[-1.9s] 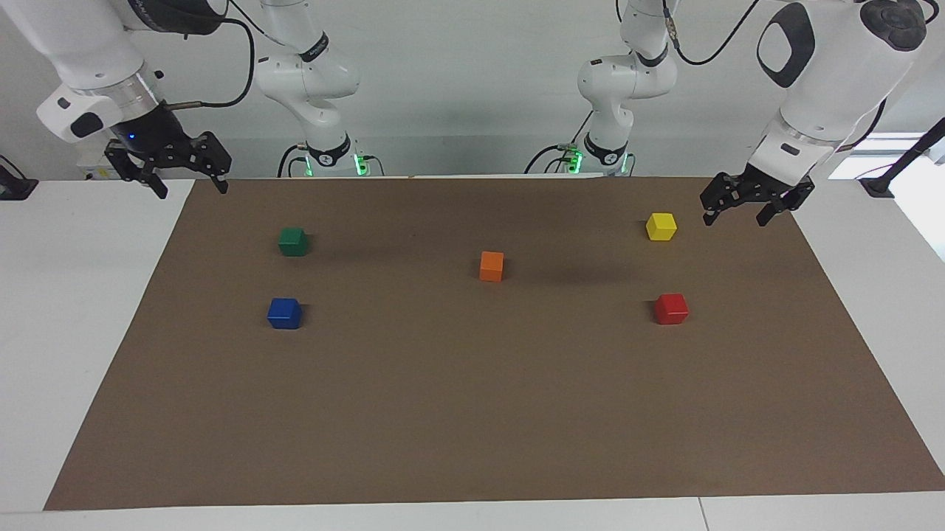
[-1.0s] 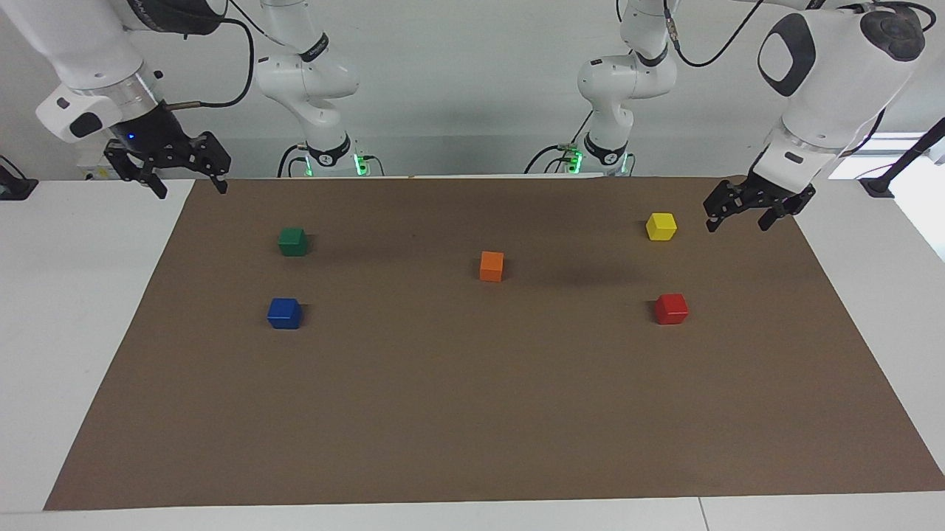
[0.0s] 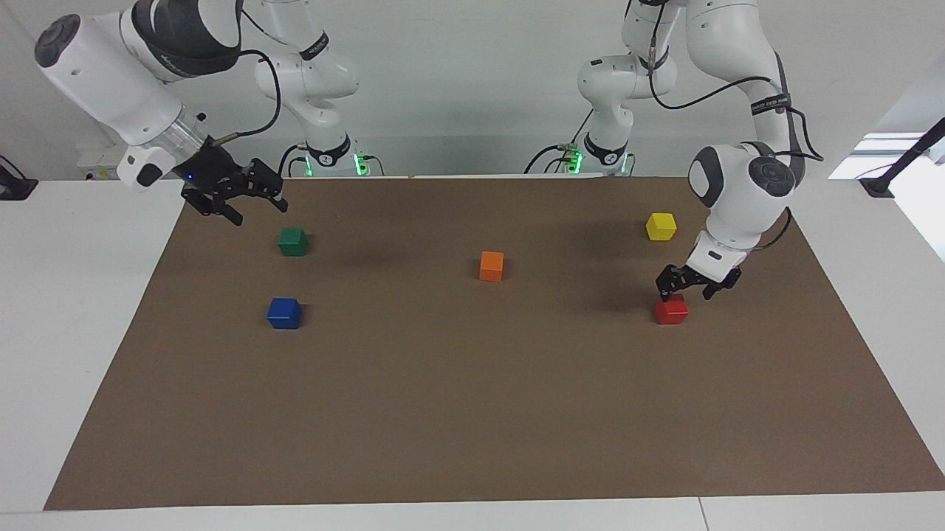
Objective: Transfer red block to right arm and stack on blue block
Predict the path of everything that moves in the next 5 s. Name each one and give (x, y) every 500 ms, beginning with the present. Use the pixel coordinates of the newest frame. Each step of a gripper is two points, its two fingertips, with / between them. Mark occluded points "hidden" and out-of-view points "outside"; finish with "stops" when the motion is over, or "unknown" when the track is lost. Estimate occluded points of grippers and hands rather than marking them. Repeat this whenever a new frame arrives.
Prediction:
red block: (672, 308) (672, 308) (672, 302) (652, 259) (601, 209) (547, 191) (487, 187) (473, 183) (475, 187) stops
robot's left gripper: (667, 298)/(706, 296) (658, 307)/(697, 305) (666, 315)/(687, 312) (648, 285)/(664, 273) (614, 220)/(622, 202) (551, 210)/(546, 186) (490, 203)/(485, 180) (478, 198)/(472, 175) (484, 201)/(478, 179) (487, 204)/(479, 172) (540, 215)/(530, 178)
robot's right gripper: (241, 220)/(283, 208) (294, 240)/(318, 217) (351, 235)/(357, 205) (407, 200)/(393, 165) (421, 189)/(391, 158) (462, 190)/(426, 168) (482, 194)/(444, 178) (493, 198)/(458, 181) (493, 192)/(471, 182) stops

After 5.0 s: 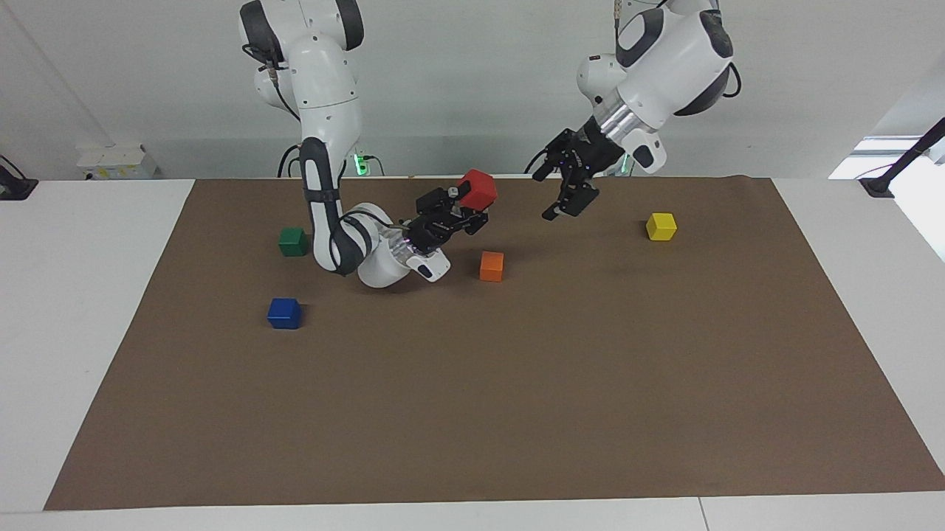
red block: (477, 190) (445, 181) (430, 185) (407, 208) (353, 228) (307, 254) (283, 281) (281, 297) stops
robot's left gripper: (548, 217)/(538, 181) (639, 247)/(634, 215) (677, 251)/(703, 228) (697, 224)/(743, 216) (691, 222)/(735, 215) (699, 222)/(744, 215) (696, 220)/(743, 214) (690, 219)/(737, 215) (688, 219)/(736, 214) (686, 218)/(733, 214) (678, 218)/(726, 214)
robot's right gripper: (492, 196)/(470, 185) (461, 188)/(441, 174) (441, 196)/(432, 180) (412, 221)/(419, 205) (347, 236)/(370, 225) (279, 256)/(309, 253) (270, 289)/(298, 290) (266, 303)/(292, 306) (266, 304)/(292, 308) (259, 305)/(300, 310) (229, 282)/(278, 284)

